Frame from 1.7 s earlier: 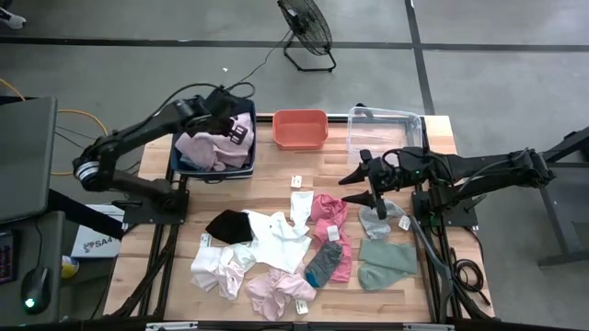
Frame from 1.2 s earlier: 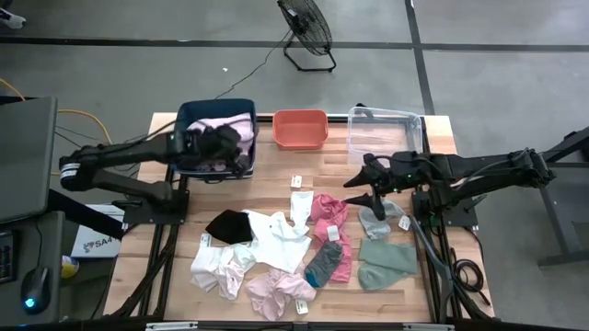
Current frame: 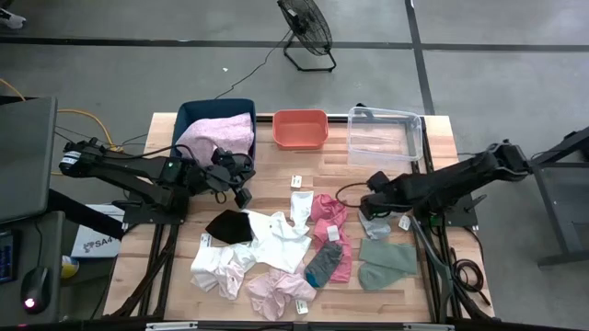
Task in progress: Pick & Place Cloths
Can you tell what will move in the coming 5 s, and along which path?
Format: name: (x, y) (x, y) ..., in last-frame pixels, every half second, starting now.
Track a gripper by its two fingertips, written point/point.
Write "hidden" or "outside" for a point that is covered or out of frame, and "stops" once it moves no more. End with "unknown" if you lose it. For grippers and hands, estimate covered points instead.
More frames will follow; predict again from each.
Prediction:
light grey socks: (379, 219) (379, 219) (379, 219) (378, 220) (375, 218) (359, 208) (336, 188) (326, 180) (315, 182) (306, 184) (306, 184)
robot's left gripper: (255, 171)/(256, 172) (255, 171)/(256, 172) (255, 171)/(256, 172) (256, 172)/(256, 172) (256, 172)/(256, 172) (270, 171)/(270, 172) (288, 170)/(290, 174) (292, 164)/(299, 180) (299, 164)/(307, 181) (302, 168)/(308, 186) (305, 170)/(311, 187)
robot's right gripper: (374, 198)/(385, 191) (383, 205)/(394, 198) (378, 208)/(389, 202) (381, 207)/(385, 205) (380, 206)/(380, 206) (361, 191)/(362, 191) (344, 177)/(344, 177) (335, 169)/(335, 169) (321, 169)/(321, 169) (314, 175)/(314, 175) (314, 177)/(314, 176)

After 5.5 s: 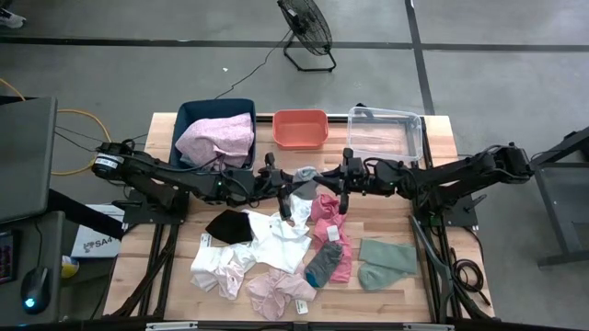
light grey socks: (306, 183) (305, 184) (296, 144) (294, 122) (298, 123) (298, 131) stops
robot's left gripper: (308, 178)/(308, 179) (306, 175)/(306, 175) (297, 139)/(297, 139) (294, 117)/(295, 117) (302, 115)/(302, 115) (302, 118)/(303, 118) (297, 114)/(302, 122) (290, 116)/(295, 123) (279, 149)/(283, 158) (276, 172)/(279, 182) (276, 171)/(279, 181)
robot's right gripper: (314, 177)/(314, 177) (316, 185)/(317, 175) (329, 188)/(330, 175) (329, 189)/(331, 176) (330, 189)/(331, 176) (330, 190)/(332, 177) (330, 190)/(332, 177) (330, 191)/(332, 178) (342, 214)/(343, 202) (376, 260)/(373, 247) (384, 271)/(381, 257)

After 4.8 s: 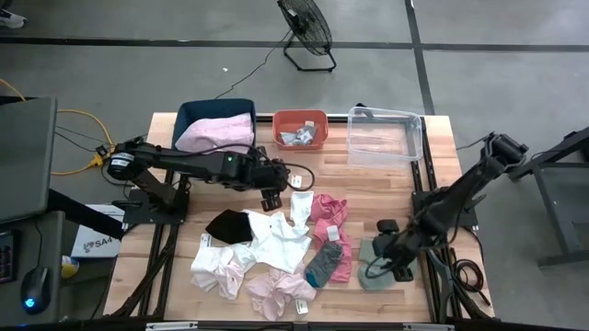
green socks: (386, 263) (386, 263) (385, 262) (377, 249) (361, 220) (344, 191) (336, 178) (336, 179) (340, 183) (323, 190) (314, 190)
robot's left gripper: (276, 171)/(279, 182) (276, 171)/(280, 181) (277, 171)/(280, 181) (283, 170)/(286, 181) (300, 167)/(303, 178) (308, 168)/(310, 179) (312, 175)/(314, 185) (312, 178)/(314, 187) (318, 179)/(320, 194) (321, 184)/(322, 204) (324, 191)/(321, 211)
robot's right gripper: (382, 268)/(378, 254) (386, 270)/(383, 257) (384, 260)/(383, 257) (368, 243)/(368, 243) (353, 201)/(353, 201) (342, 178)/(342, 178) (342, 170)/(342, 170) (340, 172)/(340, 172) (350, 178)/(350, 178) (334, 189)/(334, 189) (318, 191)/(318, 191)

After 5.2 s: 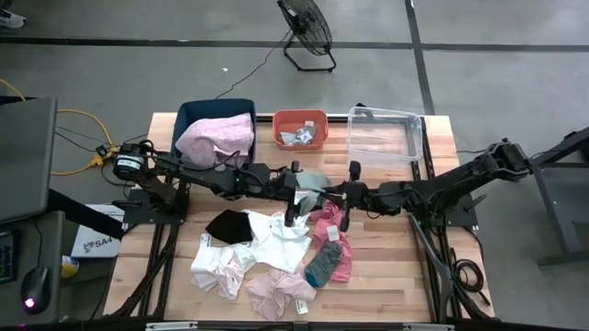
green socks: (312, 188) (311, 187) (311, 187) (310, 184) (309, 182) (310, 182) (309, 160) (304, 129) (302, 126) (302, 129) (301, 131)
robot's left gripper: (324, 187)/(322, 208) (323, 181)/(324, 200) (322, 187)/(322, 189) (321, 187)/(321, 188) (321, 187)/(321, 188) (320, 187)/(320, 187) (315, 163)/(315, 164) (303, 131)/(303, 131) (298, 120)/(298, 120) (294, 122)/(294, 122) (293, 119)/(297, 125)
robot's right gripper: (318, 191)/(318, 191) (312, 190)/(312, 190) (312, 190)/(312, 190) (312, 194)/(313, 189) (315, 189)/(317, 184) (316, 191)/(319, 183) (345, 178)/(355, 163) (349, 180)/(358, 167) stops

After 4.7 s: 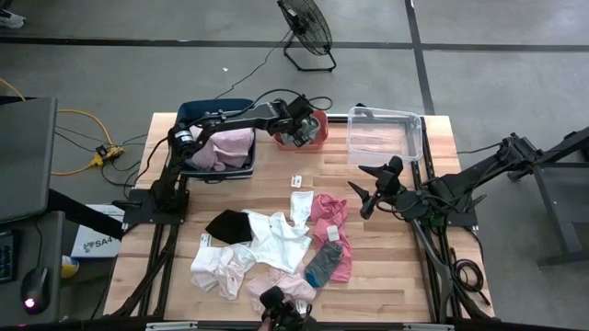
robot's left gripper: (294, 122)/(294, 122) (291, 118)/(298, 129) (289, 115)/(298, 127) (290, 117)/(299, 127) (290, 119)/(301, 127) (291, 121)/(302, 128) (294, 127)/(304, 137) (274, 159)/(282, 174) (255, 177)/(266, 189) (261, 184)/(272, 195) (275, 188)/(282, 200)
robot's right gripper: (349, 181)/(359, 168) (349, 181)/(359, 168) (349, 181)/(359, 168) (349, 181)/(359, 168) (349, 181)/(359, 168) (349, 181)/(359, 168) (348, 197)/(354, 182) (350, 218)/(352, 203) (342, 220)/(343, 205) (332, 225)/(331, 211) (334, 220)/(333, 213)

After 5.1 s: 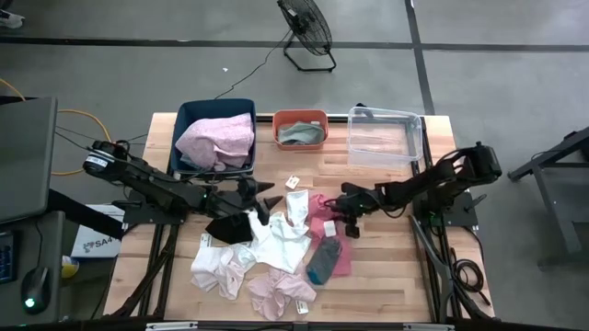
dark pink cloth: (329, 233) (332, 223) (335, 197) (351, 157) (379, 125) (389, 119) (379, 129) (376, 133) (375, 135) stops
dark grey socks with teal toe: (324, 257) (328, 246) (328, 221) (328, 207) stops
robot's right gripper: (333, 217)/(333, 213) (336, 205)/(336, 205) (343, 187)/(344, 187) (363, 147)/(363, 146) (393, 114)/(393, 114) (399, 105)/(399, 105) (385, 124)/(385, 124) (387, 129)/(388, 129) (380, 132)/(381, 132) (375, 132)/(387, 127) (367, 144)/(377, 137)

